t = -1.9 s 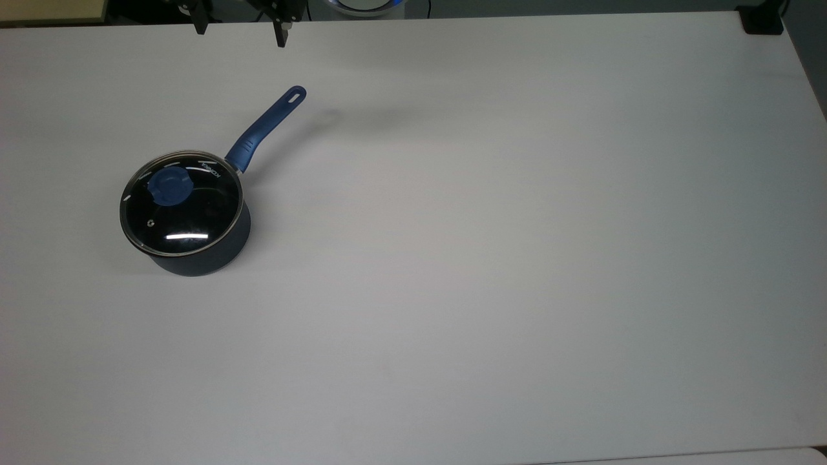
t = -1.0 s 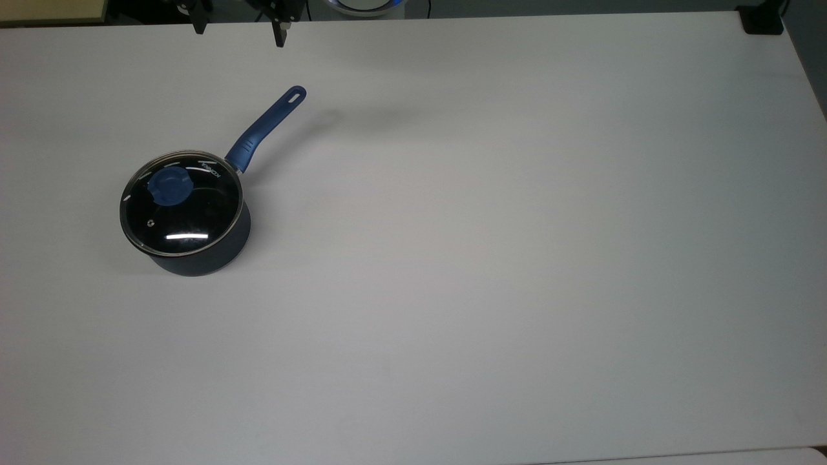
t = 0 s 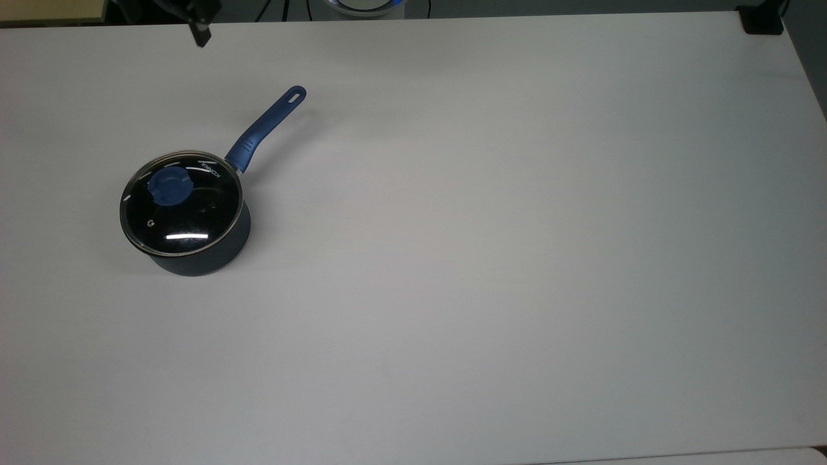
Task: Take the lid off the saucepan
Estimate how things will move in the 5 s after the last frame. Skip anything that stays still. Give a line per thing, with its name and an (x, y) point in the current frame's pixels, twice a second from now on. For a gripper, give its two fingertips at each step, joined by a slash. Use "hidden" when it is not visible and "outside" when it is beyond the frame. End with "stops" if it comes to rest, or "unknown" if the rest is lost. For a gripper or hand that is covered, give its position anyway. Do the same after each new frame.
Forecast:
glass lid with blue knob: (181, 203) (181, 203) (181, 203) (181, 203) (181, 203) (181, 203) (179, 201) (178, 200) (164, 190) (159, 182) (226, 165)
gripper: (142, 25)/(203, 45) (124, 79)/(172, 100) (161, 159)/(200, 190) (159, 173)/(201, 201) (164, 177)/(200, 207) (160, 176)/(194, 206) (159, 175)/(189, 206) (163, 180)/(189, 205) (148, 167)/(172, 193) (141, 159)/(166, 185) (206, 144)/(237, 167)

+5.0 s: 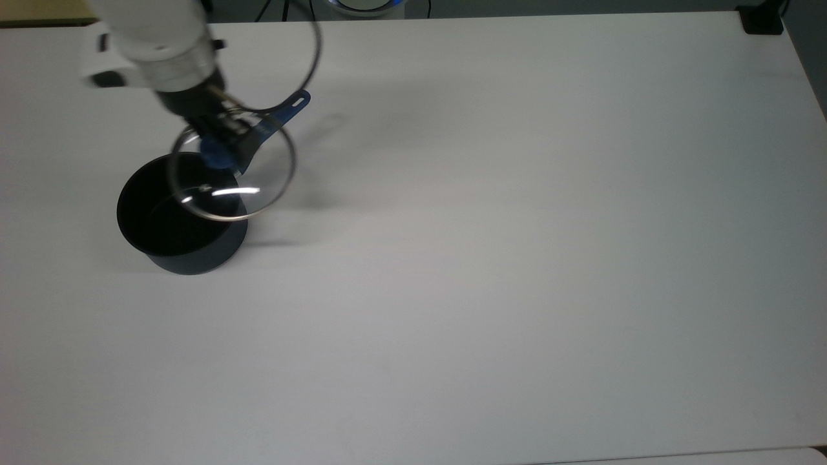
glass lid with blue knob: (231, 164) (316, 166) (364, 198) (386, 213) (397, 217) stops
gripper: (213, 141)/(246, 164) (295, 143)/(331, 165) (349, 178)/(386, 198) (378, 202)/(413, 220) (387, 200)/(421, 217) (389, 200)/(423, 217) (389, 200)/(423, 217) (381, 194)/(430, 218) (378, 181)/(431, 204) (329, 98)/(393, 110) (315, 83)/(383, 82)

